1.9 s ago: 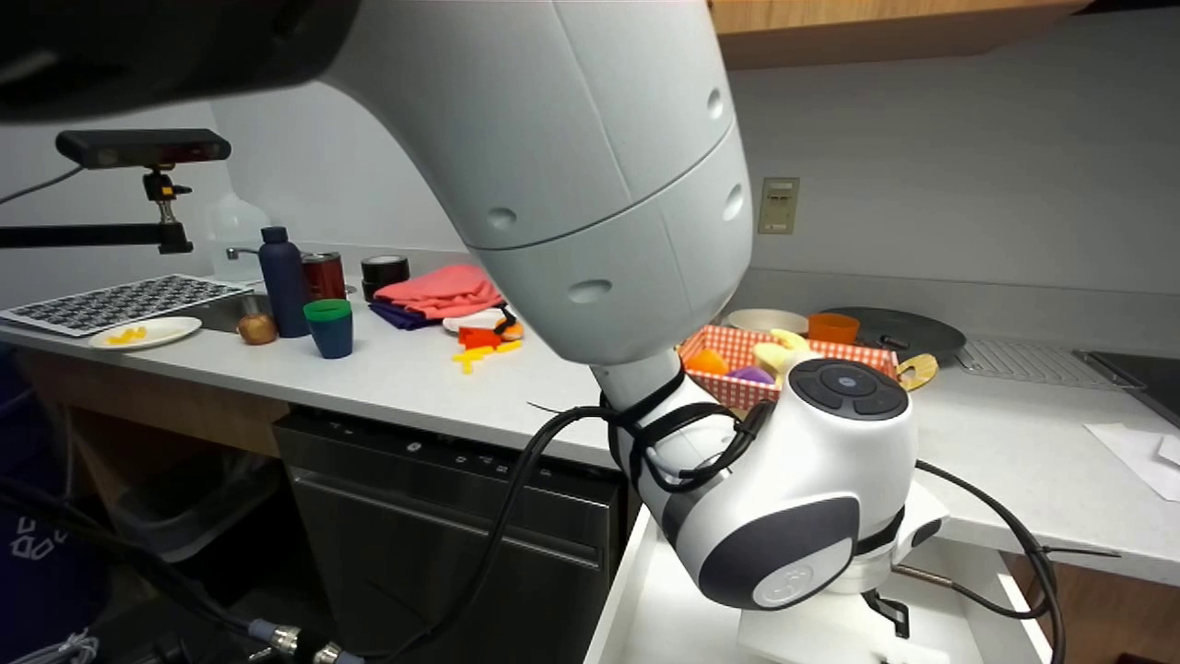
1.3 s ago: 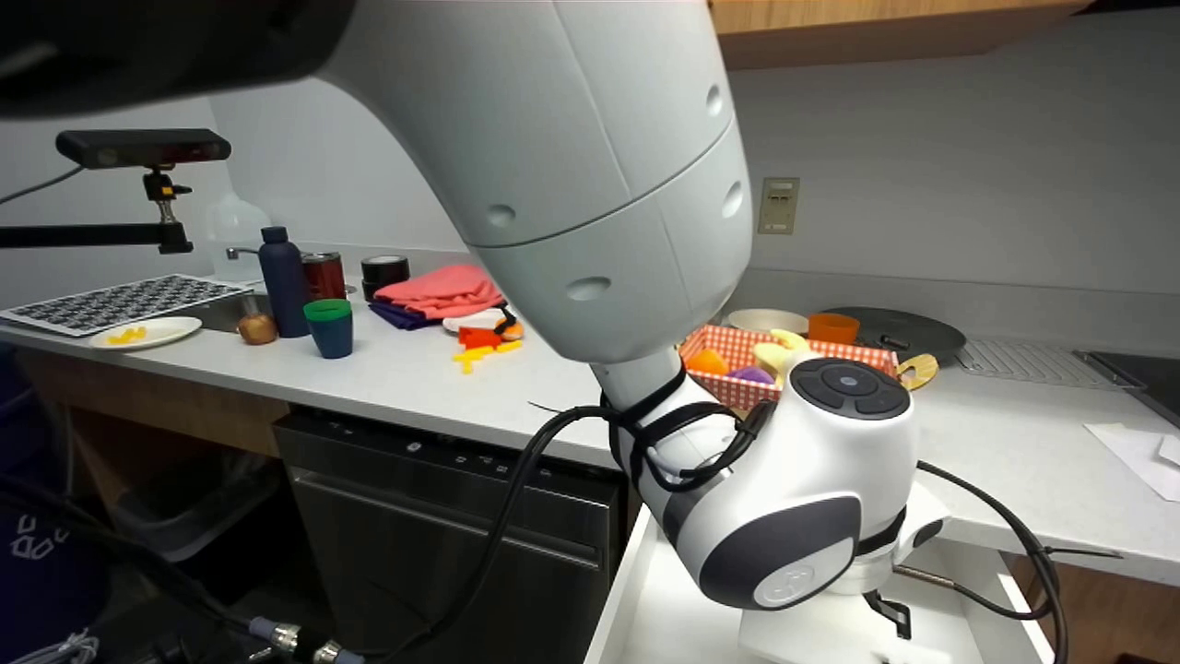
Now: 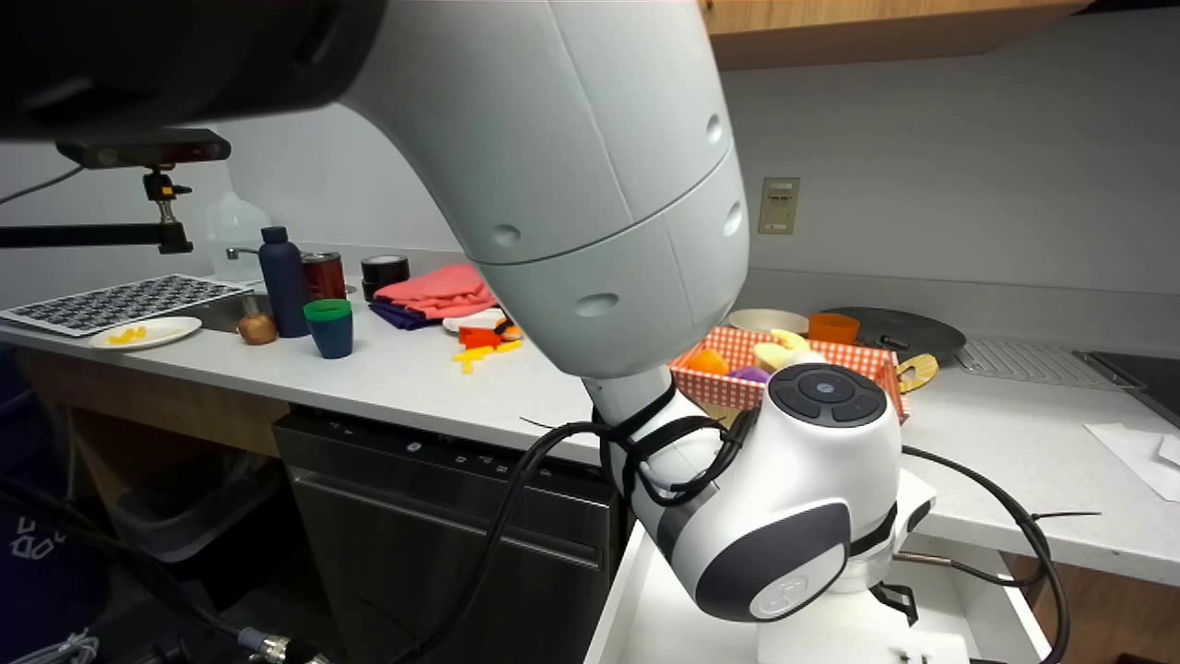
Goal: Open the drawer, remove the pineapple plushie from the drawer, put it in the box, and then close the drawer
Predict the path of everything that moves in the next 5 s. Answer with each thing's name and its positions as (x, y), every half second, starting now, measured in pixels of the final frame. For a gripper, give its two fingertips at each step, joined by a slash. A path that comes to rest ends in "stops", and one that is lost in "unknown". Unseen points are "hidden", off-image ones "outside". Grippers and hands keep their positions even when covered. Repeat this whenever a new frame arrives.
pineapple plushie: hidden hidden (809, 647) (794, 532) (785, 340) (739, 267) (734, 302) (730, 338) (728, 354) (728, 354) hidden
gripper: (842, 638)/(823, 636) (841, 638)/(823, 637) (789, 619)/(772, 622) (775, 512)/(759, 519) (762, 308)/(747, 316) (708, 235)/(695, 242) (714, 237)/(676, 256) (747, 222)/(683, 257) (792, 304)/(718, 341) (904, 467)/(784, 505) (864, 519)/(736, 548)

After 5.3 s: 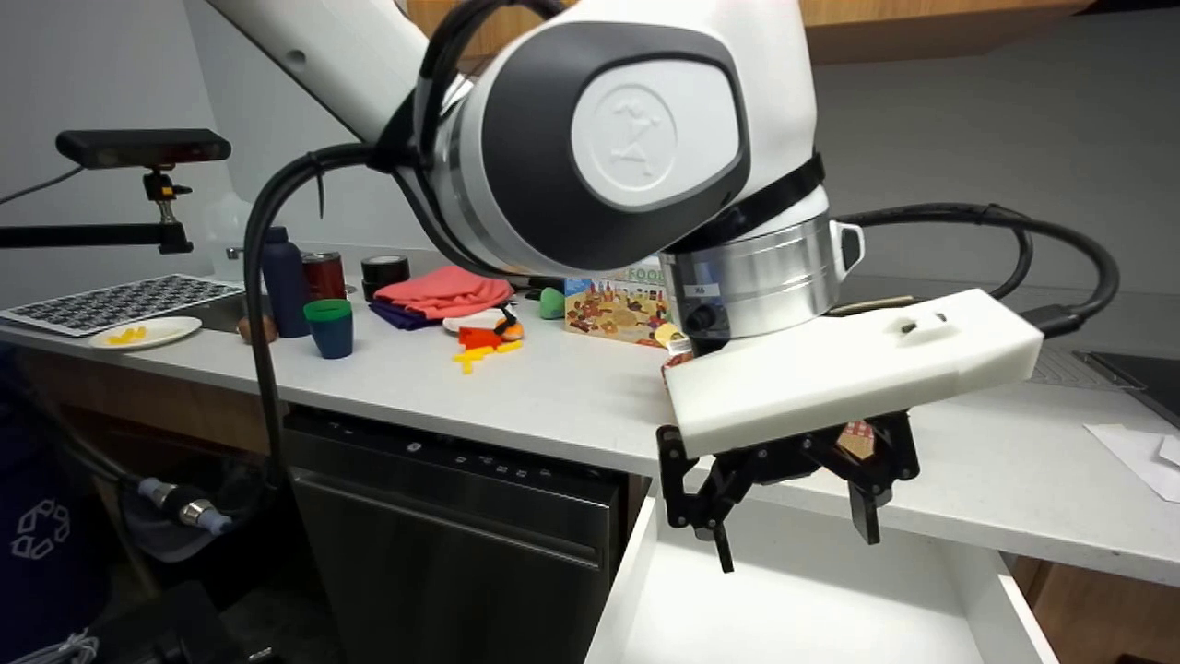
gripper: (865, 532)/(736, 560) outside outside outside outside (835, 662)/(730, 654) (796, 490)/(716, 502) (829, 541)/(738, 552) (848, 634)/(745, 634) (834, 613)/(742, 611) (829, 591)/(741, 585)

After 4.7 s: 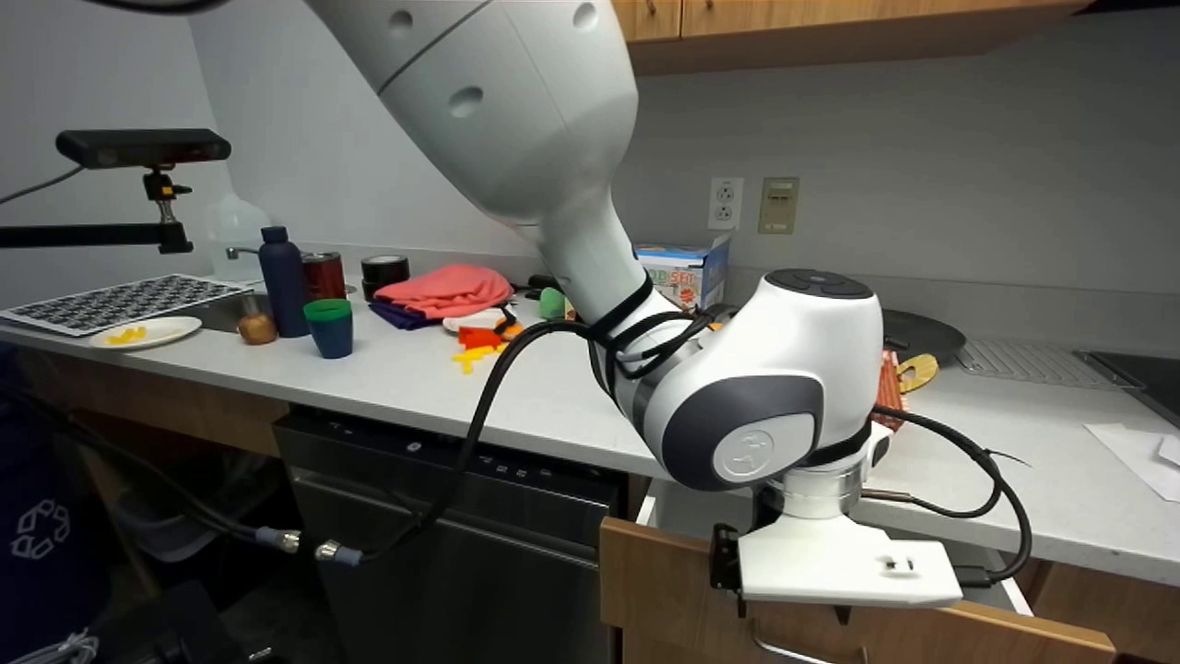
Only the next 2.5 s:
gripper: (837, 614)/(745, 610) (819, 559)/(734, 551) (810, 514)/(731, 509) (791, 519)/(704, 520) (747, 445)/(656, 469) (732, 392)/(643, 425)

